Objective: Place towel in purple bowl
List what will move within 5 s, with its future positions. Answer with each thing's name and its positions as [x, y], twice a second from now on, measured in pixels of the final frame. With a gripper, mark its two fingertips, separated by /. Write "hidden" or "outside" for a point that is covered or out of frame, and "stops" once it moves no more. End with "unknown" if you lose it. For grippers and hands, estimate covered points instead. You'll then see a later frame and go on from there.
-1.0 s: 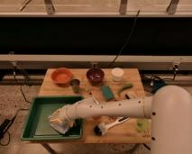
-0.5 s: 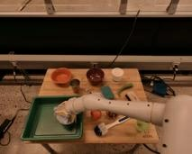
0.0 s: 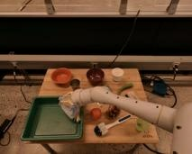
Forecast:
light blue towel: [70, 108] [76, 105] [84, 105] [89, 105] [90, 105] [94, 102] [105, 97] [108, 88] [107, 79] [101, 75] [97, 73]
robot's right gripper: [61, 101]/[62, 99] [68, 96]/[68, 95] [77, 98]/[78, 97] [82, 98]/[83, 97] [83, 98]/[83, 97] [87, 96]/[87, 95] [100, 92]/[101, 91] [102, 80]/[103, 79] [101, 72]/[102, 71] [96, 67]/[97, 66] [90, 68]/[93, 63]

